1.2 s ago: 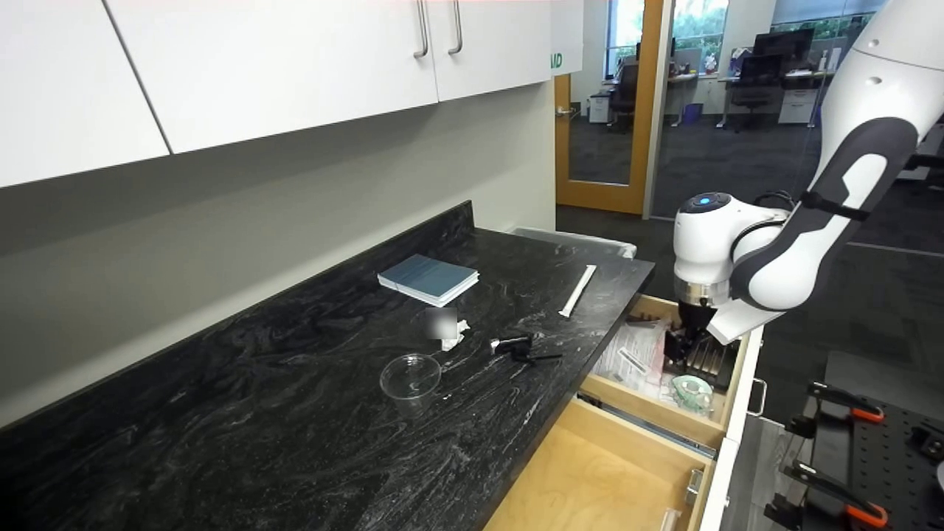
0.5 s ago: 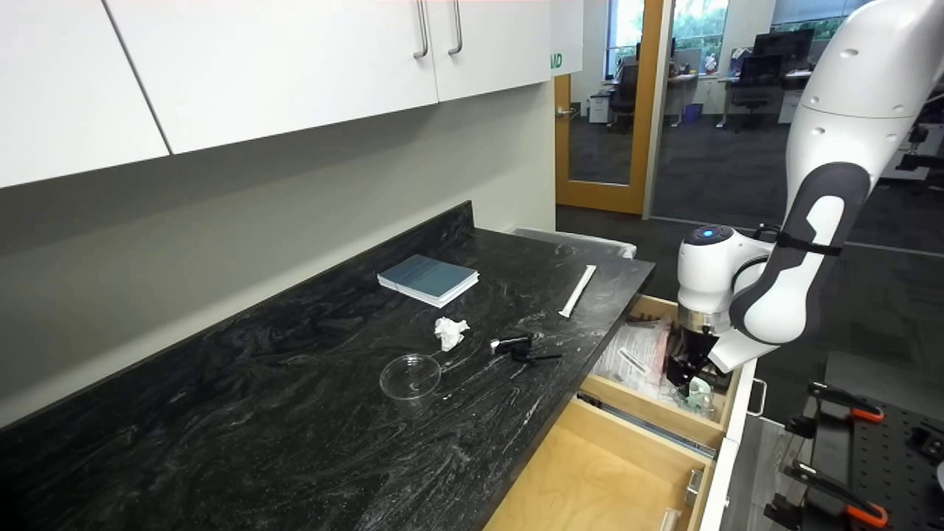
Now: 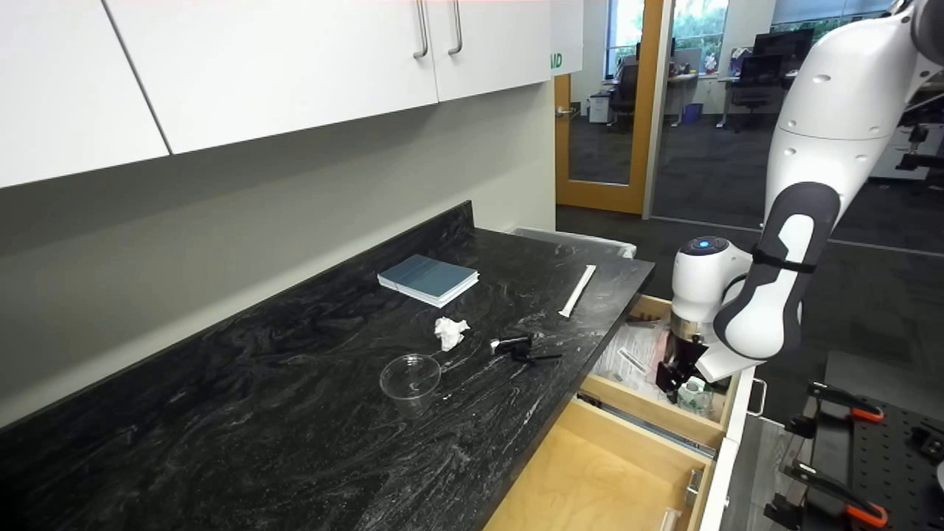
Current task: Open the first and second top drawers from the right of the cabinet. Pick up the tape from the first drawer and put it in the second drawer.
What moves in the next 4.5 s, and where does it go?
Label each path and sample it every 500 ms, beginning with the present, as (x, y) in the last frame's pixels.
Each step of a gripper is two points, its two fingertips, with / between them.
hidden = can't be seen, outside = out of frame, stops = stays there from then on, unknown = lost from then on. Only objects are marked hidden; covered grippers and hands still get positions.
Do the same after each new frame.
green and clear tape dispenser: (690, 392) (689, 394) (684, 391) (688, 367) (691, 378) (694, 387) (646, 451) (599, 497) (568, 528) (576, 529)
gripper: (709, 383)/(674, 398) (704, 393)/(671, 405) (699, 385)/(665, 396) (699, 354)/(665, 367) (693, 357)/(664, 379) (694, 367)/(665, 392) (650, 431)/(628, 466) (605, 478)/(587, 523) (585, 520)/outside (571, 501)/outside

